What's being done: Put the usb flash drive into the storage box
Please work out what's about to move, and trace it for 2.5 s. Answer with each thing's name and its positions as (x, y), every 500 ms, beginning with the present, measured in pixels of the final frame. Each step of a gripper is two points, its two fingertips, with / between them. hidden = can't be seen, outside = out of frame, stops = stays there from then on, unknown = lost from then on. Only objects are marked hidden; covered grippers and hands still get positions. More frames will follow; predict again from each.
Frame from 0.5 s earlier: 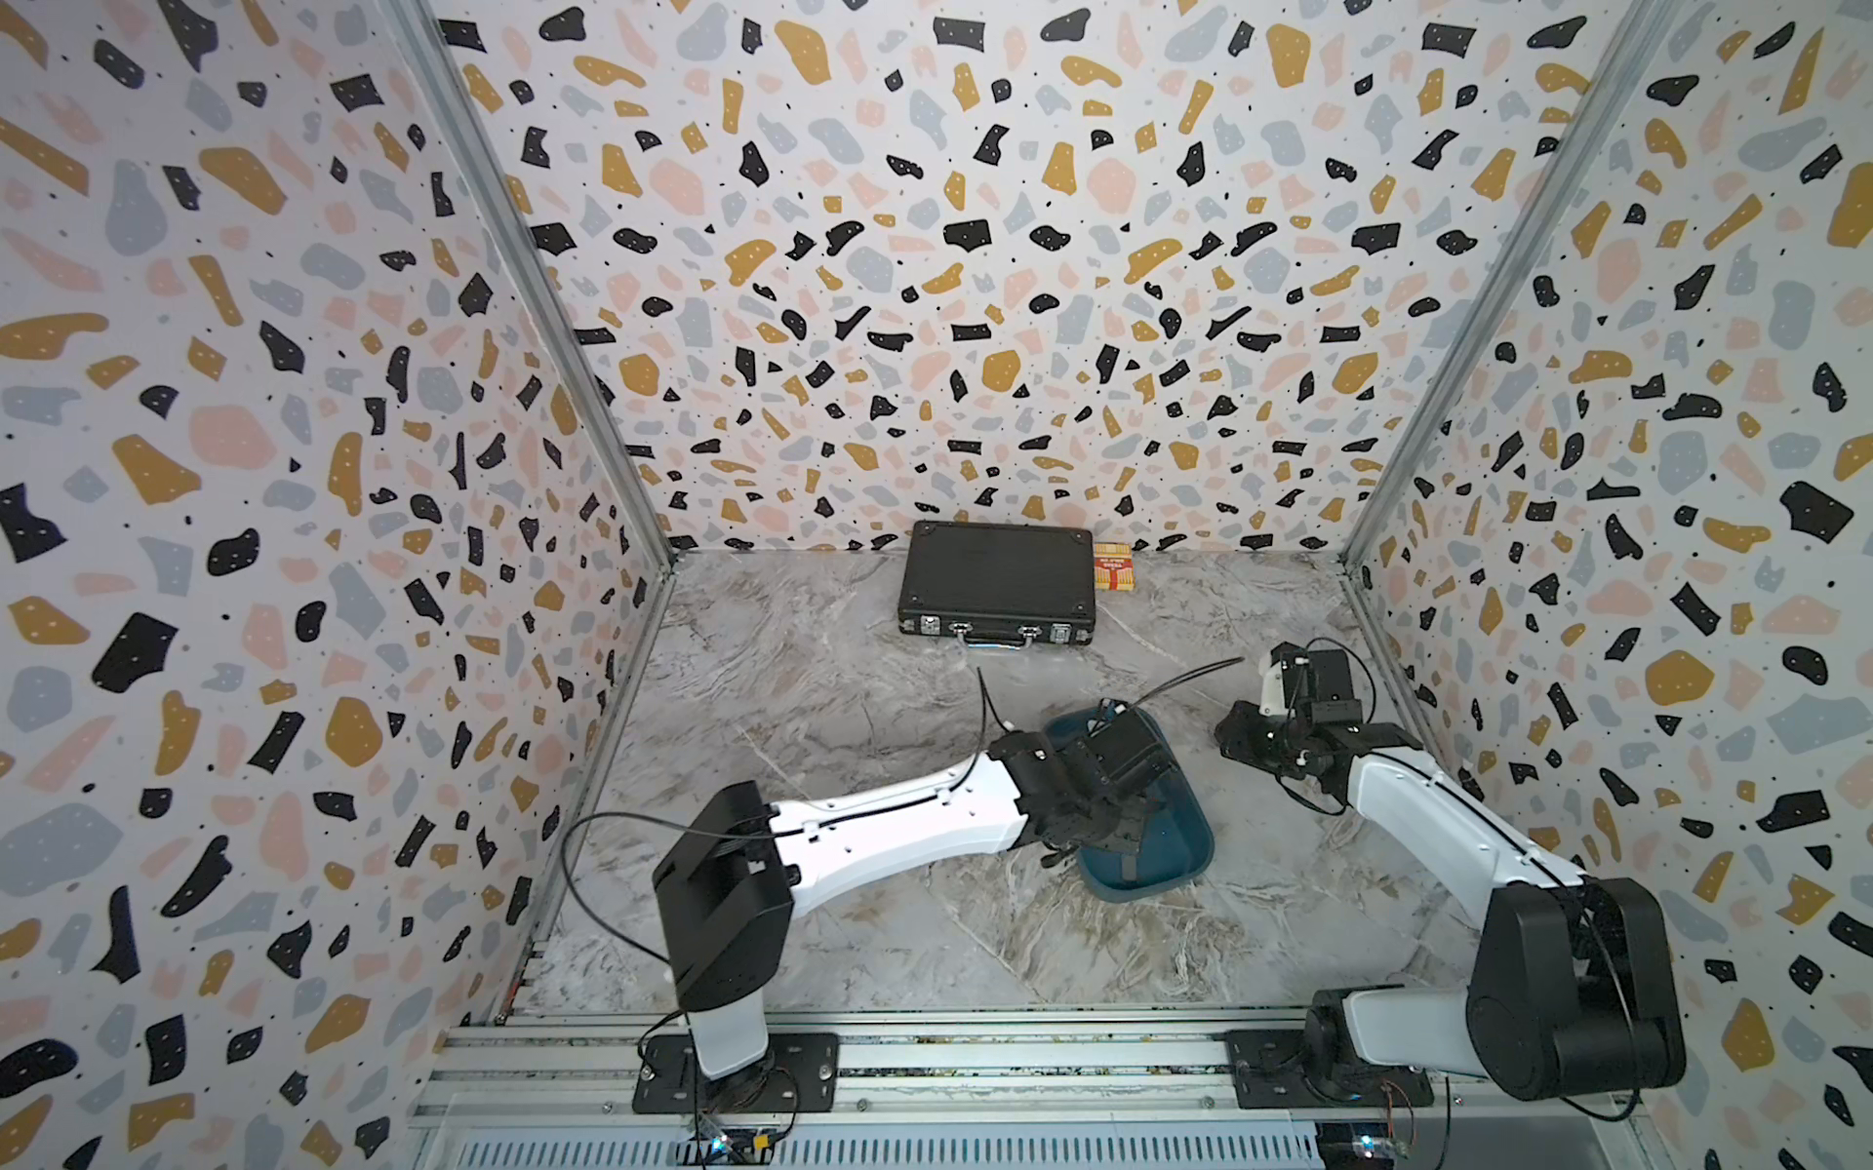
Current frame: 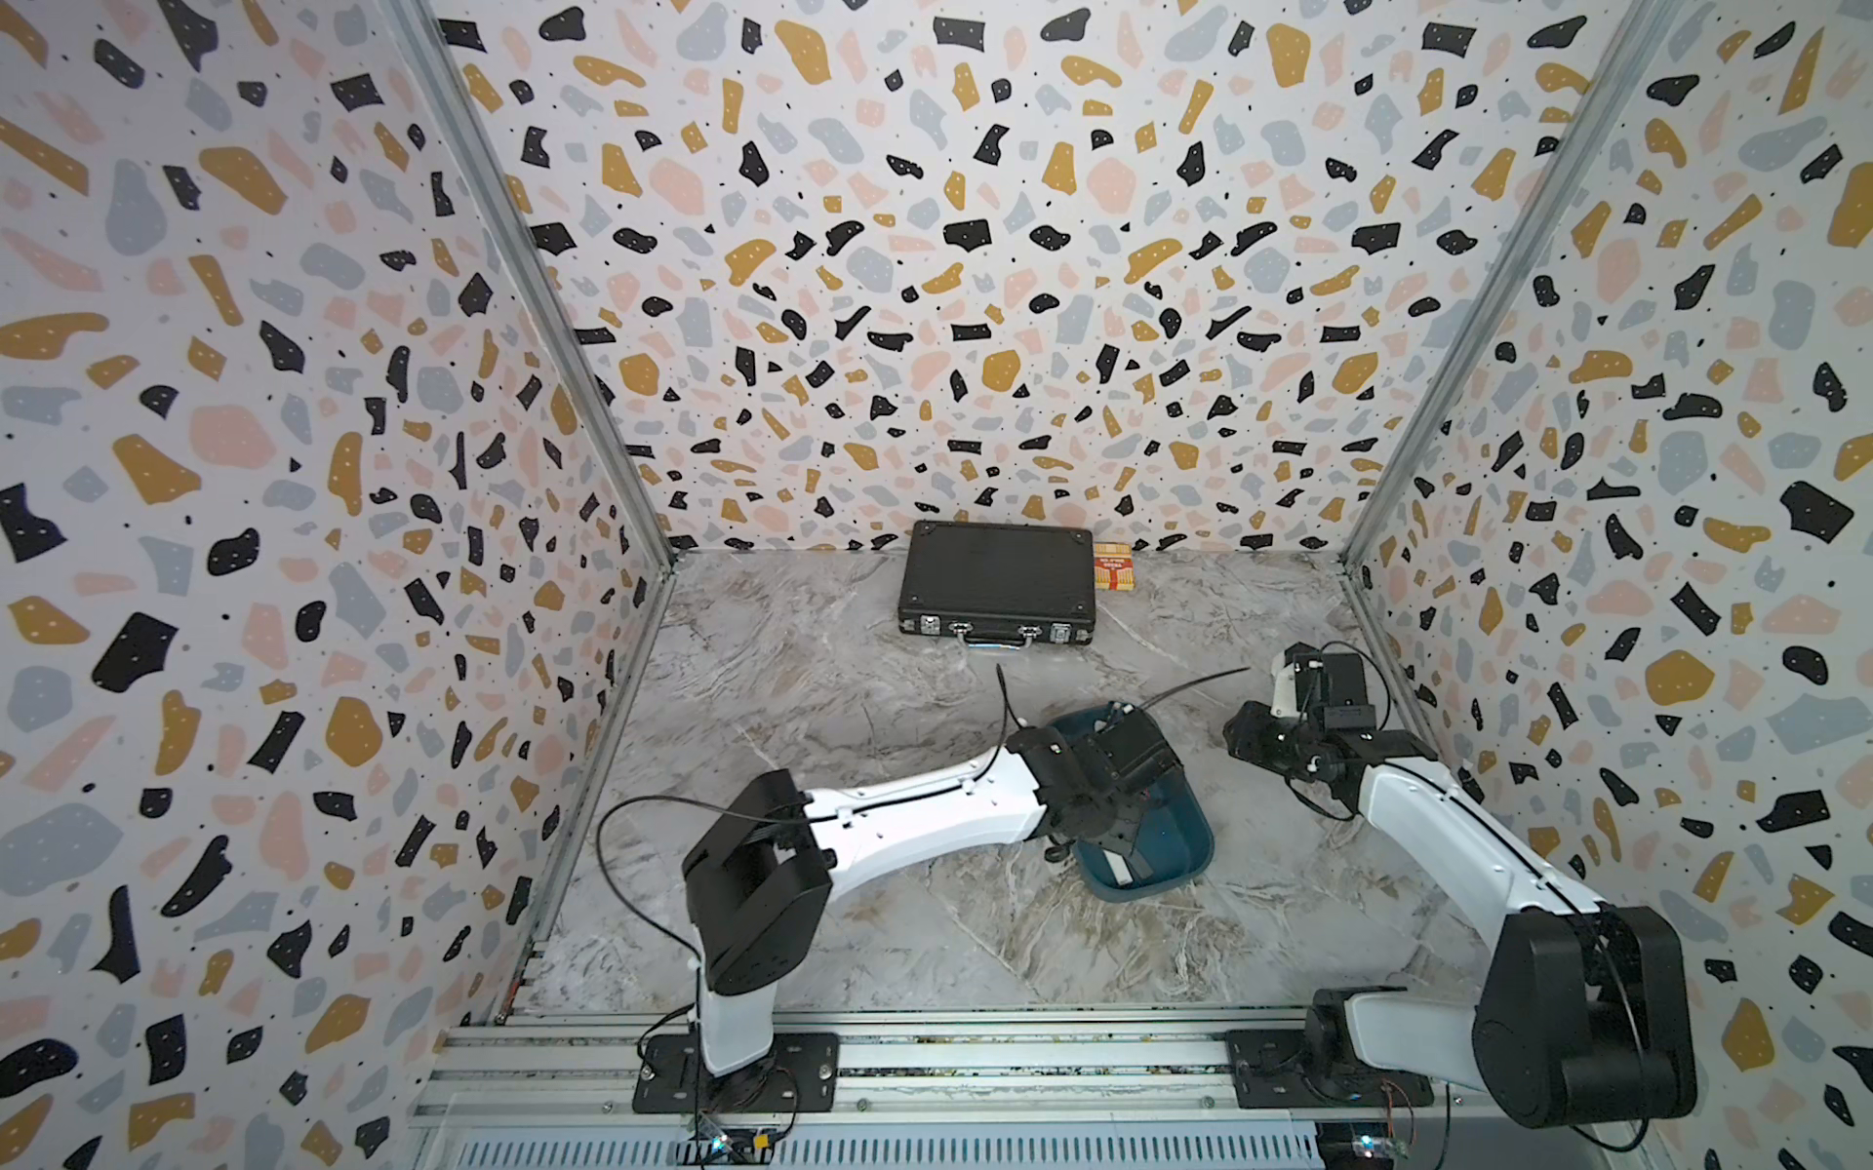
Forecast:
left gripper: (1127, 845)/(1153, 793) (799, 743)/(904, 763) (754, 758)/(849, 771) (727, 745)/(821, 744) stops
right gripper: (1226, 734)/(1247, 708) (1241, 728)/(1261, 699) (1262, 746)/(1326, 743) (1255, 737)/(1338, 746) (1241, 728)/(1335, 737) (1241, 728)/(1335, 737)

